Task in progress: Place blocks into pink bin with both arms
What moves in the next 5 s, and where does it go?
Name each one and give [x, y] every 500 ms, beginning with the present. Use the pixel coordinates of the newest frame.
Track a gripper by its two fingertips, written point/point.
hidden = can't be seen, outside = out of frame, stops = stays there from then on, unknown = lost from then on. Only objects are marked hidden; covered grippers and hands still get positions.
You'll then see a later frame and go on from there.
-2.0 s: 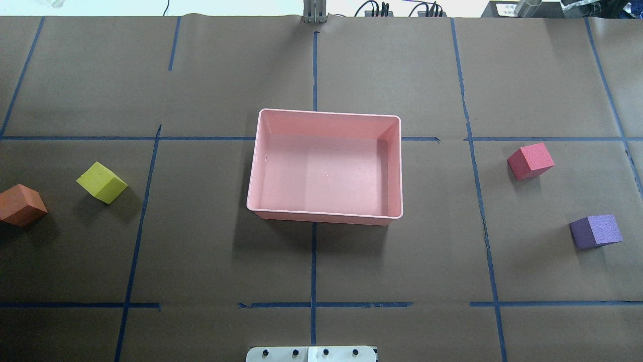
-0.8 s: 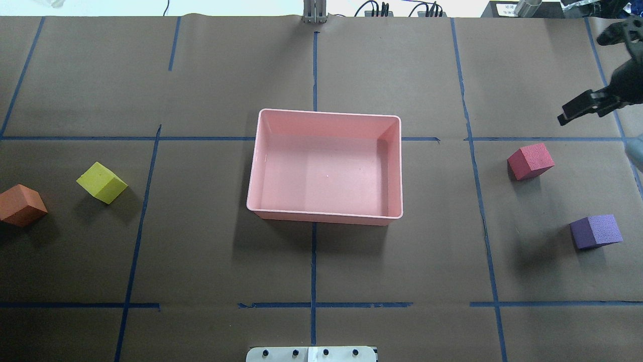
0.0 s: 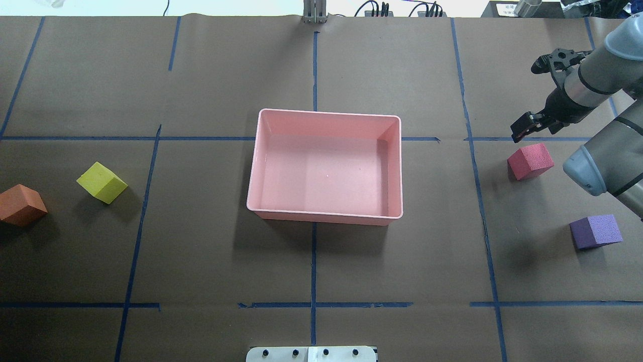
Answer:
red block: [530, 161] [530, 161] [530, 162] [499, 144] [468, 126] [408, 118] [368, 171] [351, 194] [348, 198] stops
robot's left gripper: outside outside outside outside outside outside outside outside outside [18, 144]/[43, 164] [64, 165]/[89, 186]
robot's right gripper: [514, 139]/[549, 131] [516, 152]/[550, 144] [514, 169]/[546, 160] [507, 165]/[529, 159] [461, 132]/[485, 131] [392, 117]/[417, 123] [340, 128]/[372, 136] [355, 117]/[398, 124] [444, 90]/[488, 88] [562, 90]/[602, 79] outside

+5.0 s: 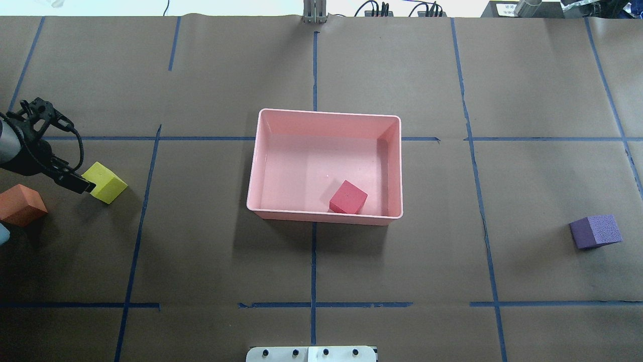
yellow block: [101, 182] [101, 182] [102, 182] [108, 186] [137, 154] [184, 136] [272, 154] [290, 171] [295, 178] stops
robot's left gripper: [66, 167]/[91, 187] [77, 177]/[102, 197] [87, 177]/[112, 196] [96, 181]/[117, 197] [112, 161]/[129, 171] [170, 129]/[193, 132] [258, 152]/[288, 153] [268, 162]/[312, 164] [267, 164]/[310, 166] [268, 169]/[311, 171] [269, 173]/[312, 176]
robot's right gripper: outside outside outside outside outside outside outside outside [642, 188]/outside [606, 217]/[642, 211] [596, 229]/[631, 223]

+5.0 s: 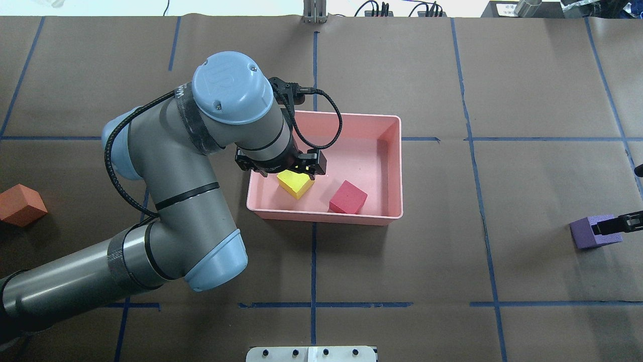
purple block: [596, 231] [596, 231] [596, 231] [583, 222] [539, 190] [457, 149] [384, 146] [373, 176] [378, 183] stops
robot's left gripper: [269, 173]/[312, 176] [268, 173]/[312, 176] [268, 173]/[312, 176] [267, 173]/[310, 177] [242, 176]/[284, 185] [189, 155]/[226, 170] [155, 138]/[190, 156] [145, 141]/[179, 159] [115, 152]/[151, 169] [47, 163]/[82, 184] [1, 170]/[27, 198]
robot's right gripper: [595, 230]/[631, 223] [589, 236]/[624, 228] [581, 239]/[612, 231] [573, 234]/[594, 228] [528, 198]/[550, 194] [439, 148]/[466, 149] [352, 131]/[383, 136] [332, 126]/[373, 134] [349, 119]/[391, 125] [440, 105]/[484, 102] [566, 112]/[605, 98]

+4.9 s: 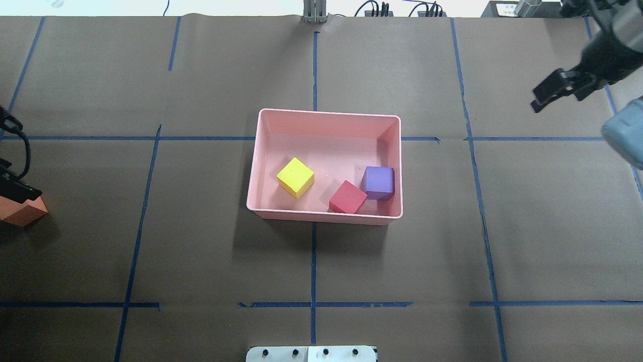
orange block: [21, 205] [21, 205] [21, 205] [22, 204] [23, 204] [23, 203] [25, 204] [28, 176] [64, 123] [149, 114] [254, 136]
robot's left gripper: [9, 169]/[37, 195] outside/[18, 203] [1, 181]/[15, 212] [1, 185]/[14, 215] [1, 188]/[16, 216] [17, 183]/[34, 208] [33, 194]/[43, 210] [34, 172]/[45, 187] [67, 115]/[84, 126] [150, 92]/[174, 98] [253, 129]/[280, 129]
robot's right gripper: [532, 109]/[573, 98] [632, 126]/outside outside outside outside outside outside outside outside outside outside

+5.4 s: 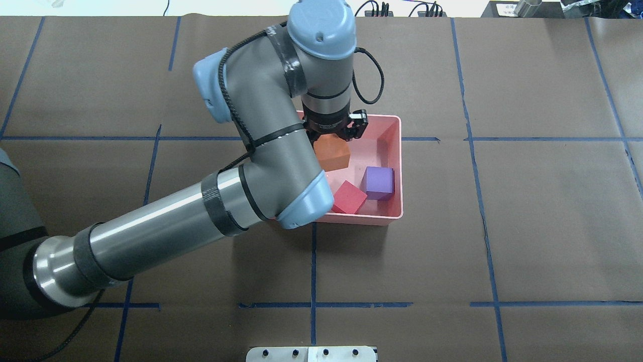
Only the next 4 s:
orange block: [331, 152] [338, 156] [345, 160] [352, 164] stops
robot's left gripper: [312, 149]/[340, 146] [325, 159]/[364, 154] [293, 150]/[336, 149] [198, 124]/[240, 133] [64, 77]/[101, 95] outside outside outside outside

